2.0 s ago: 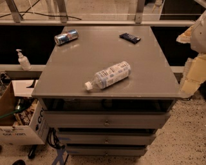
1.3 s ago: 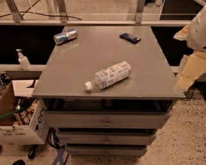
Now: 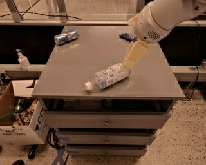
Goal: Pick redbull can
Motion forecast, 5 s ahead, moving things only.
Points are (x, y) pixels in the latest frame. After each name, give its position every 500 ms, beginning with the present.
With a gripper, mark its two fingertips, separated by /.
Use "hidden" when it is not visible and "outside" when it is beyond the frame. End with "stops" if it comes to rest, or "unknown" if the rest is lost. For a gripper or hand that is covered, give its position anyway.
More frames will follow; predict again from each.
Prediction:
robot gripper: (124, 70)/(128, 23) (120, 70)/(126, 25) (115, 70)/(124, 26) (104, 63)/(114, 25) (93, 55)/(106, 21) (84, 54)/(97, 21) (74, 53)/(88, 21) (67, 53)/(81, 24) (66, 52)/(80, 24) (65, 52)/(79, 25) (62, 51)/(78, 25)

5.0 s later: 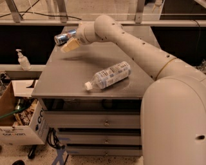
blue and silver Red Bull can: (66, 37) (66, 37) (66, 37) (66, 37) (66, 37) (66, 37) (66, 37) (66, 37) (64, 38) (60, 38) (59, 38)
clear plastic water bottle: (110, 76) (110, 76) (110, 76) (110, 76) (110, 76) (110, 76) (110, 76) (106, 76) stops
robot gripper: (62, 51)/(78, 25) (60, 48)/(76, 26) (58, 45)/(74, 25) (58, 45)/(74, 24) (60, 45)/(75, 25) (62, 45)/(77, 26) (62, 45)/(77, 27) (62, 43)/(75, 28) (64, 39)/(72, 30) (70, 35)/(74, 31) (74, 33)/(76, 31)

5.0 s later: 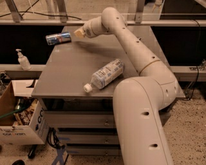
robot gripper: (74, 33)/(76, 31) (73, 35)/(76, 31) (72, 36)/(76, 31) (69, 40)/(76, 30) (65, 47)/(78, 27) (64, 48)/(77, 26) (64, 50)/(76, 26) (64, 53)/(72, 27) (63, 53)/(70, 27) (61, 52)/(70, 27) (59, 50)/(70, 27)

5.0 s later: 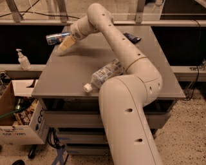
robot gripper: (59, 50)/(70, 27) (59, 51)/(70, 28) (59, 52)/(69, 29) (59, 51)/(67, 32) (59, 50)/(66, 35) (59, 49)/(65, 36) (59, 49)/(65, 37) (60, 47)/(64, 38) (60, 46)/(63, 39) (62, 42)/(63, 40) (62, 42)/(63, 40)

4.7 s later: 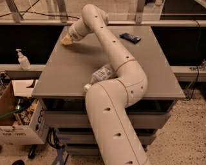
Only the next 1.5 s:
robot gripper: (62, 42)/(63, 40) (62, 42)/(63, 40) (60, 46)/(65, 37) (58, 49)/(67, 33)

